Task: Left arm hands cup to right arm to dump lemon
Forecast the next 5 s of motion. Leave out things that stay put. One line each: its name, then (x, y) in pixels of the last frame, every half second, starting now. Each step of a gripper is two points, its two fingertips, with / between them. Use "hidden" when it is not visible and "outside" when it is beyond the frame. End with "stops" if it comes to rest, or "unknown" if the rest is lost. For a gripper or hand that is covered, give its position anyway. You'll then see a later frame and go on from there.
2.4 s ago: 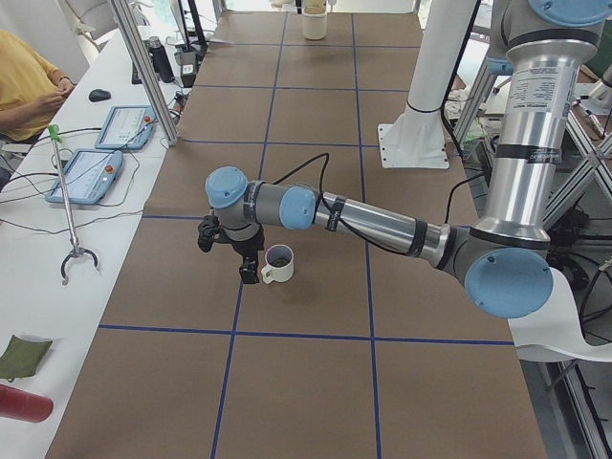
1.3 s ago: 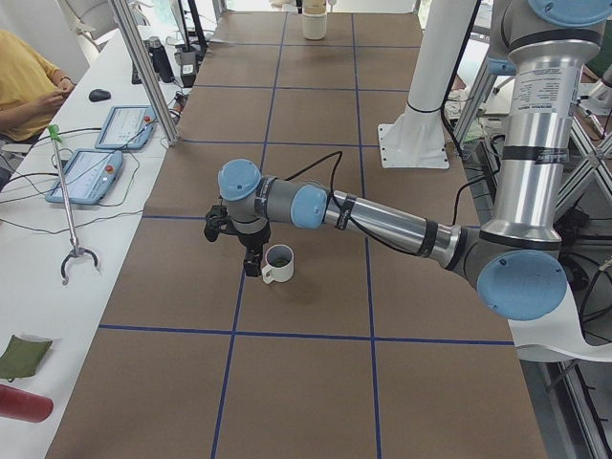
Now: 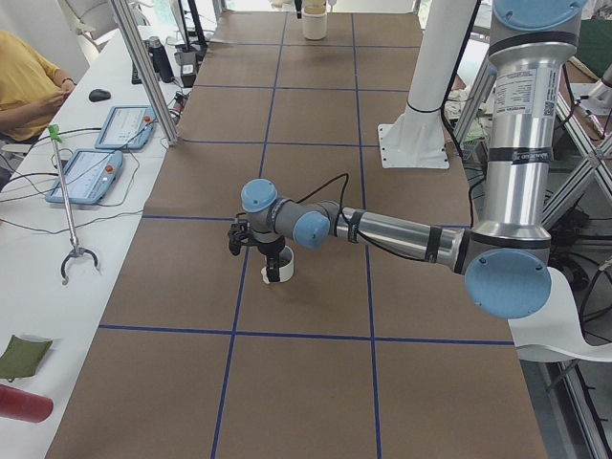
white mug: (278, 264) (278, 264) (278, 264) (278, 245) (276, 200) (276, 143) (270, 118) (263, 100) (259, 87) (259, 80) (266, 80)
robot's left gripper: (276, 280)/(277, 254) (274, 287)/(277, 261) (277, 282)/(280, 262) (278, 263)/(279, 262) (277, 205)/(277, 204) (278, 148)/(278, 147) (269, 113)/(269, 112) (264, 95)/(264, 94) (262, 89)/(261, 89) (264, 81)/(263, 80) (268, 77)/(268, 76)
robot's right gripper: (300, 20)/(300, 13) (301, 22)/(300, 16) (301, 23)/(300, 17) (301, 25)/(300, 18) (299, 28)/(297, 21) (289, 33)/(284, 27) (276, 54)/(271, 45) (275, 73)/(269, 64) (287, 91)/(279, 80) (299, 99)/(291, 87) (302, 100)/(293, 88)

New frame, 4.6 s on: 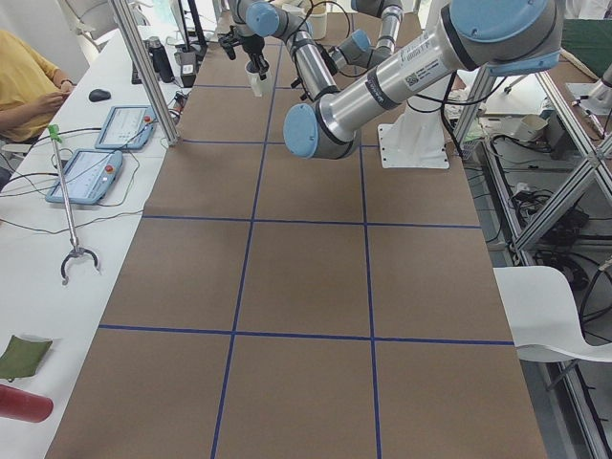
white mug: (259, 78) (267, 81) (276, 84) (284, 86) (288, 86) (292, 86) (295, 86) (296, 85) (298, 85) stops
robot's left gripper: (264, 79)/(264, 79) (270, 77)/(270, 76) (280, 84)/(280, 83) (285, 89)/(285, 88) (289, 89)/(289, 88) (292, 87)/(292, 86) (297, 88)/(297, 88) (298, 88)/(298, 87) (299, 88)/(299, 87) stops

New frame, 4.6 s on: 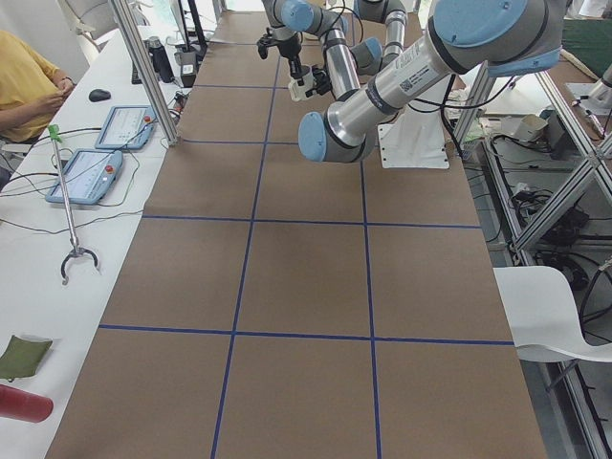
white mug: (301, 83) (302, 83) (302, 82) (299, 73) (294, 60) (291, 53) hidden hidden hidden hidden hidden
robot's left gripper: (302, 86)/(302, 85) (303, 85)/(303, 85) (304, 82)/(304, 80) (293, 72)/(293, 57) (282, 71)/(282, 55) (281, 76)/(280, 60) (282, 80)/(281, 64) (282, 80)/(282, 64) (282, 81)/(281, 65) (285, 81)/(284, 65) (287, 80)/(285, 64)
robot's right gripper: (306, 95)/(298, 84) (306, 95)/(298, 84) (305, 95)/(297, 85) (307, 92)/(299, 84) (297, 77)/(292, 68) (279, 57)/(278, 50) (265, 41)/(264, 33) (267, 30)/(268, 24) (279, 22)/(281, 21) (296, 15)/(298, 17) (301, 2)/(305, 7)

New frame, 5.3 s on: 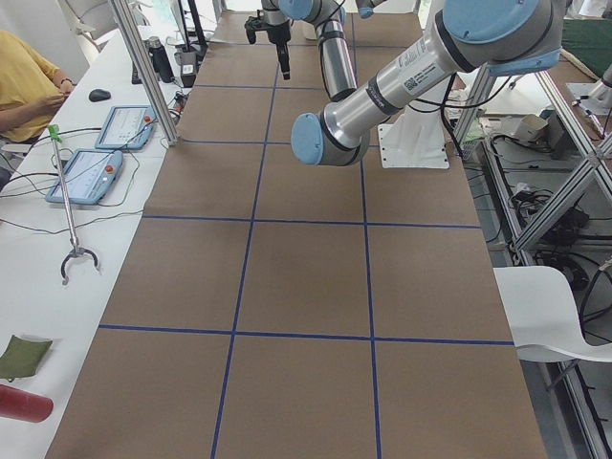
robot's left gripper: (287, 80)/(285, 64) (287, 79)/(285, 64) (287, 78)/(285, 63) (287, 77)/(286, 61) (285, 77)/(284, 61) (285, 75)/(283, 60) (284, 75)/(283, 59) (283, 75)/(282, 60) (281, 75)/(280, 60) (279, 76)/(278, 61) (272, 77)/(270, 62)
robot's right gripper: outside/(307, 6) outside/(308, 8) outside/(310, 8) outside/(311, 5) outside/(312, 0) outside outside outside outside outside/(276, 4) (257, 16)/(261, 23)

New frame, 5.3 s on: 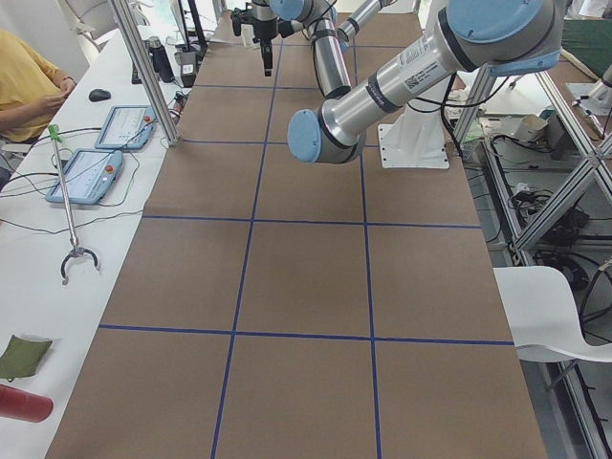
white mug: (252, 34) (263, 61) (274, 82) (283, 86) (286, 86) (289, 86) stops
robot's left gripper: (268, 76)/(267, 61) (271, 75)/(268, 59) (276, 75)/(272, 59) (278, 80)/(274, 65) (287, 83)/(283, 70) (294, 86)/(290, 75) (296, 87)/(293, 77) (296, 87)/(294, 80) stops
robot's right gripper: (253, 41)/(256, 42) (261, 78)/(263, 72) (274, 94)/(274, 83) (282, 100)/(282, 88) (287, 101)/(287, 89) stops

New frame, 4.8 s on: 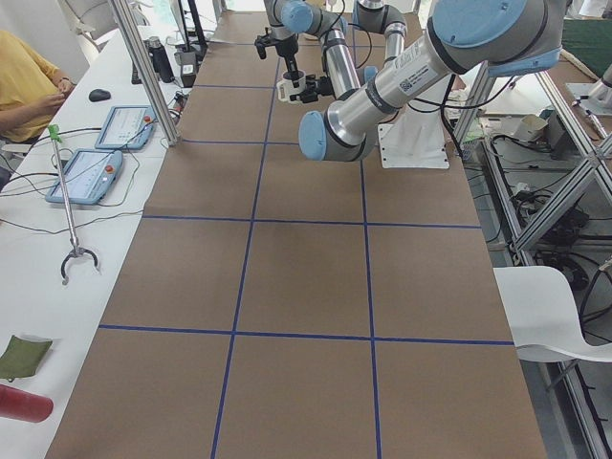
white mug: (293, 87) (293, 87) (294, 86) (294, 85) (286, 86) (279, 87) (272, 115) (267, 166) (269, 203) (278, 228) (286, 248)
robot's left gripper: (297, 88)/(296, 83) (297, 86)/(296, 83) (298, 85)/(298, 84) (298, 83)/(298, 82) (295, 75)/(294, 74) (282, 74)/(282, 73) (276, 113)/(276, 112) (267, 165)/(267, 165) (267, 215)/(267, 214) (280, 243)/(280, 243) (283, 253)/(284, 252)
robot's right gripper: (290, 98)/(290, 87) (291, 99)/(291, 87) (291, 98)/(291, 87) (293, 101)/(292, 88) (295, 108)/(294, 94) (290, 108)/(288, 94) (279, 98)/(277, 86) (263, 85)/(261, 74) (255, 62)/(254, 53) (260, 44)/(259, 36) (267, 39)/(264, 30)

